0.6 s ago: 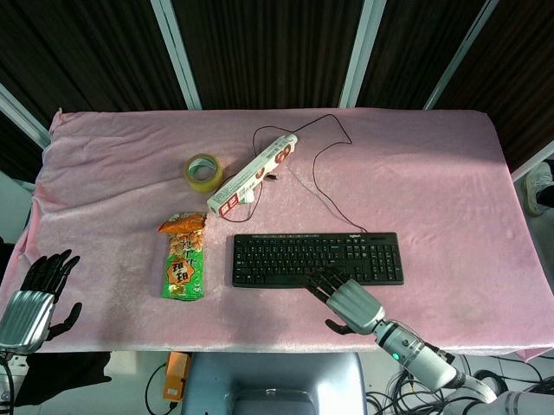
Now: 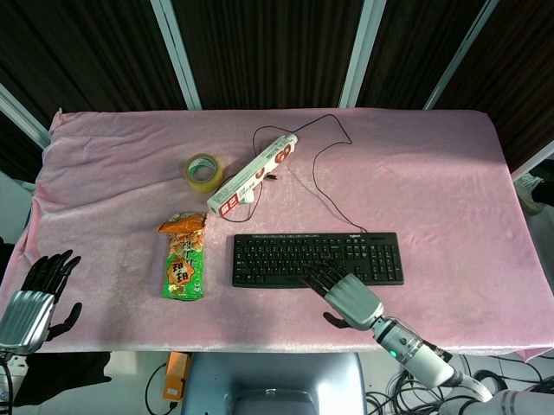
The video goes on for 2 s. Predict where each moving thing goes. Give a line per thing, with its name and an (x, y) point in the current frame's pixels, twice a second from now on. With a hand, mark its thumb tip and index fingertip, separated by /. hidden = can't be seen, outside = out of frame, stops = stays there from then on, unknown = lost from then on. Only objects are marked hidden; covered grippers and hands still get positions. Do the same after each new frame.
right robot hand: (325, 315)/(303, 278) (322, 303)/(301, 277) (317, 304)/(297, 280) (320, 306)/(300, 282) (322, 306)/(302, 281)

